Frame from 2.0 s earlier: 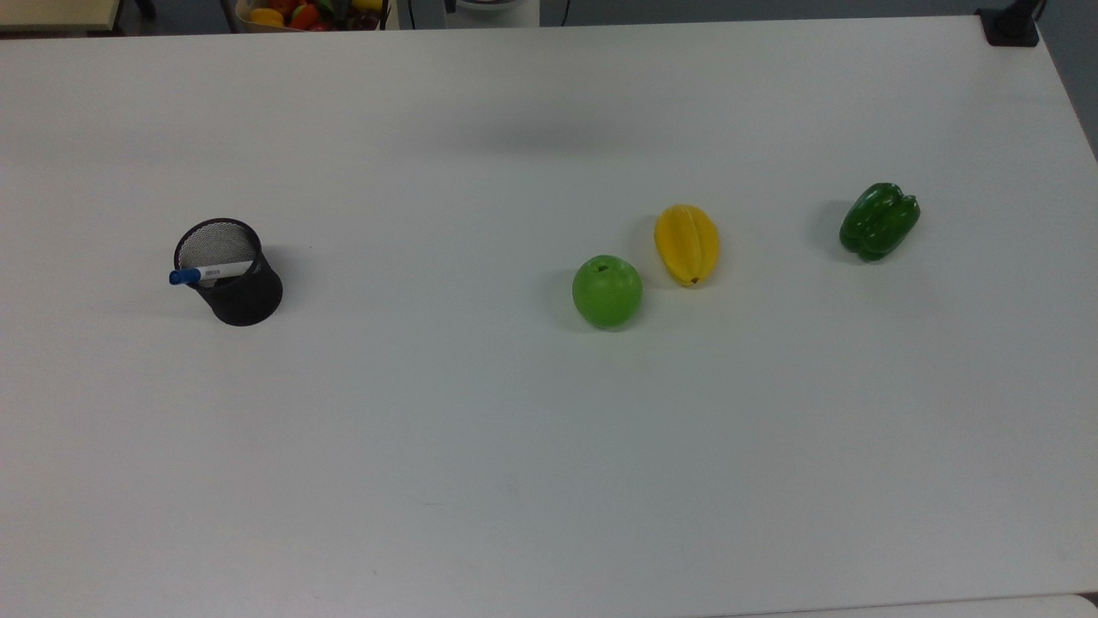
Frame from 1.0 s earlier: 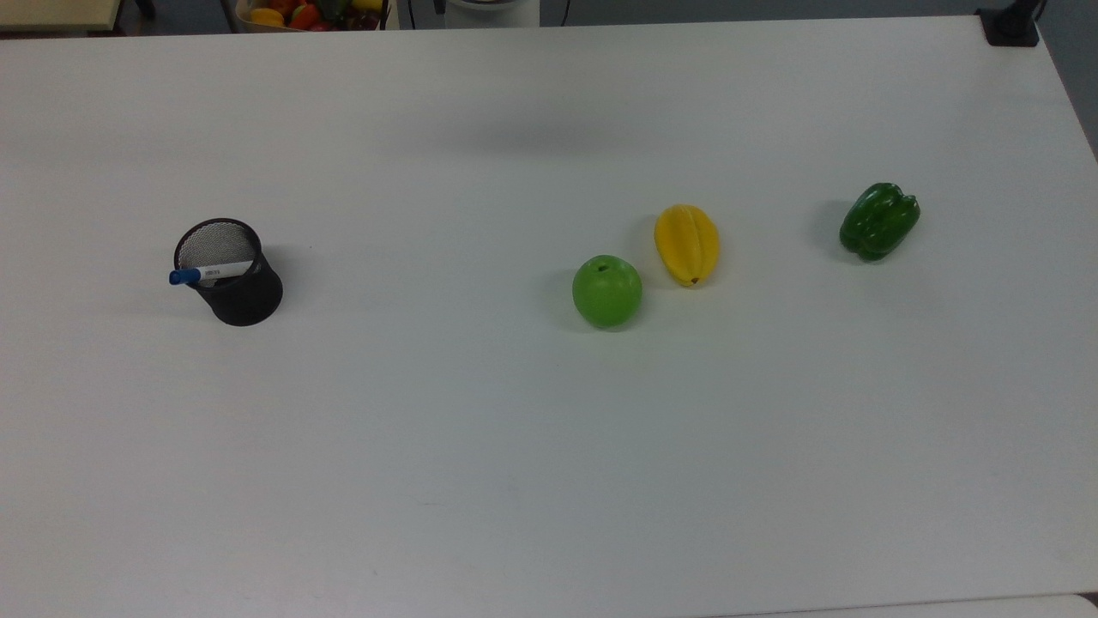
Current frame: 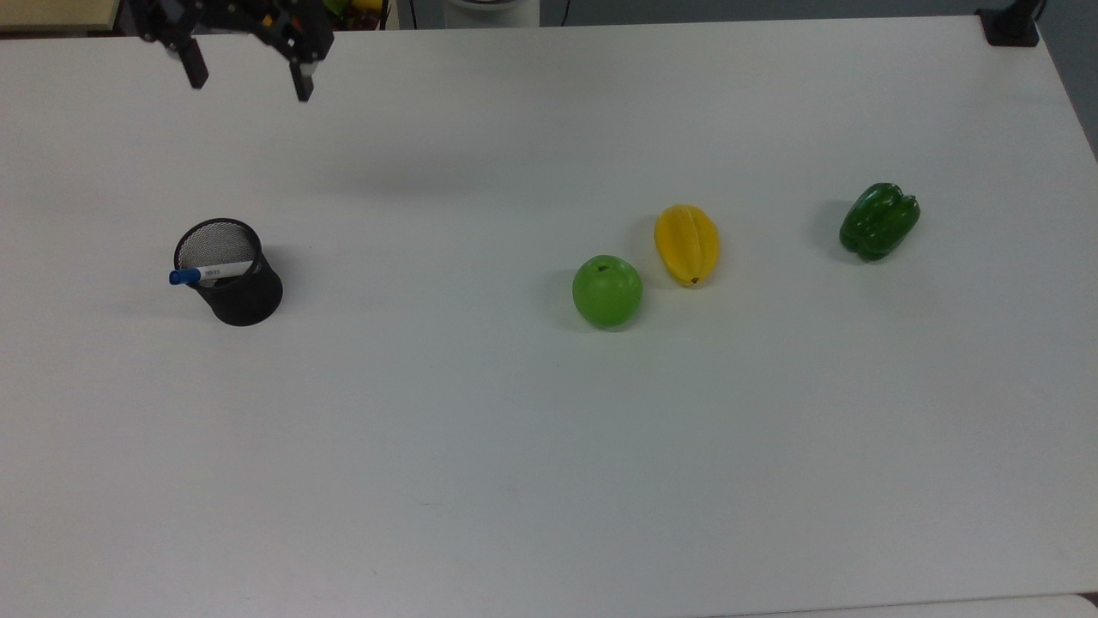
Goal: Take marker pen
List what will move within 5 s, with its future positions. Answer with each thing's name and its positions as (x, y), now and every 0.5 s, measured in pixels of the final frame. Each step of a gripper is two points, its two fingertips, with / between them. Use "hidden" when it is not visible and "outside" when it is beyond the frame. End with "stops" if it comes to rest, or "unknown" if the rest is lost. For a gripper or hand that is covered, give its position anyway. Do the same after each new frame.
white marker pen with blue cap: (218, 271) (218, 271) (218, 271) (218, 271) (218, 271) (218, 271) (204, 264) (201, 263) (174, 246) (143, 204) (210, 152)
black mesh pen holder: (230, 271) (230, 271) (230, 271) (230, 271) (230, 271) (230, 271) (211, 261) stops
gripper: (206, 85)/(302, 96) (154, 156)/(246, 173) (148, 217)/(218, 235) (146, 247)/(206, 265) (146, 263)/(201, 280) (152, 270)/(201, 285) (168, 277)/(184, 282) (169, 278)/(184, 282) (140, 264)/(157, 270) (89, 204)/(107, 211) (160, 142)/(178, 147)

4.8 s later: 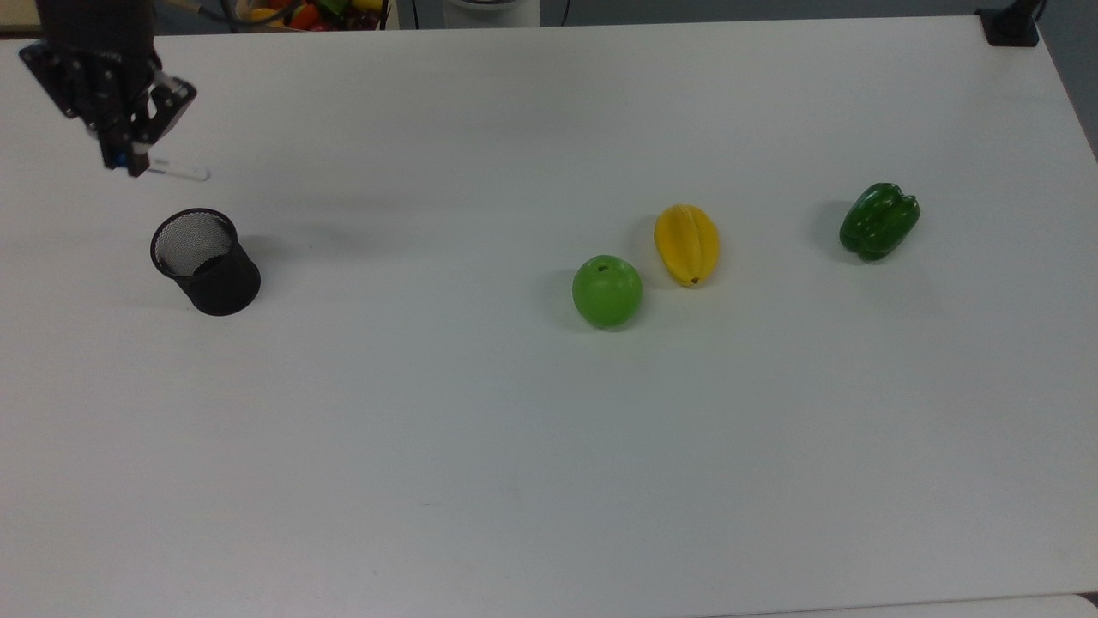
white marker pen with blue cap: (163, 166) (298, 126) (423, 94) (497, 120) (527, 161) (530, 201) (538, 226) (533, 239) (518, 246) stops
gripper: (118, 166)/(136, 172) (267, 132)/(285, 135) (410, 122)/(428, 122) (505, 159)/(521, 158) (531, 214)/(546, 212) (528, 253)/(543, 253) (534, 272)/(548, 272) (531, 285)/(545, 285) (512, 284)/(559, 284) (488, 274)/(564, 275) (437, 188)/(522, 196)

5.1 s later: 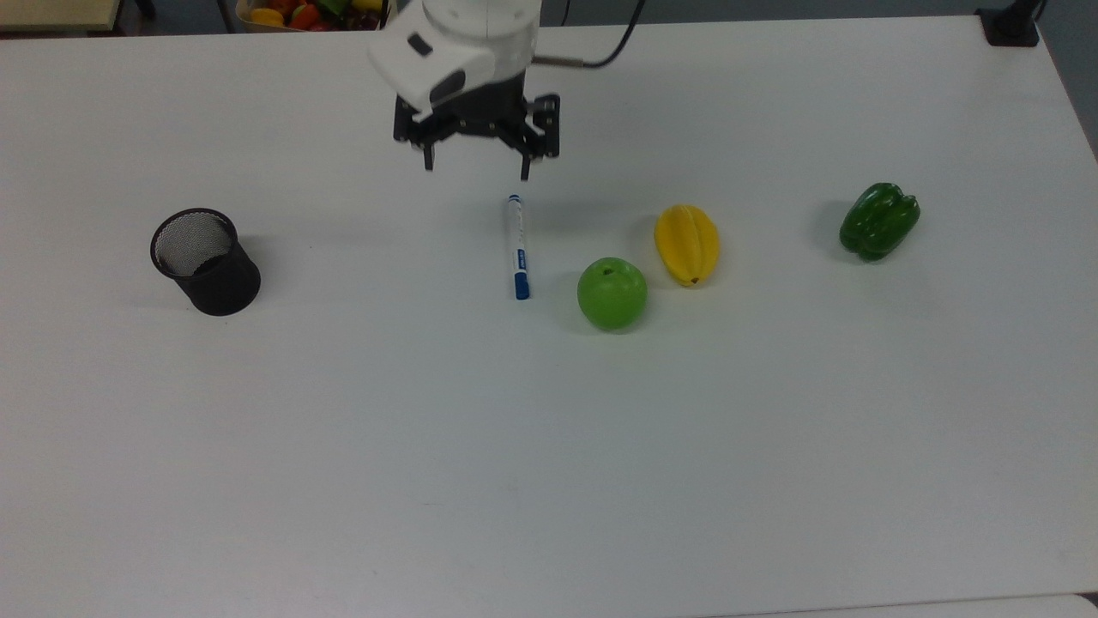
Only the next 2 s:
gripper: (434, 166)/(520, 174) (433, 43)/(527, 52) outside (399, 30)/(493, 28) (404, 47)/(500, 41)

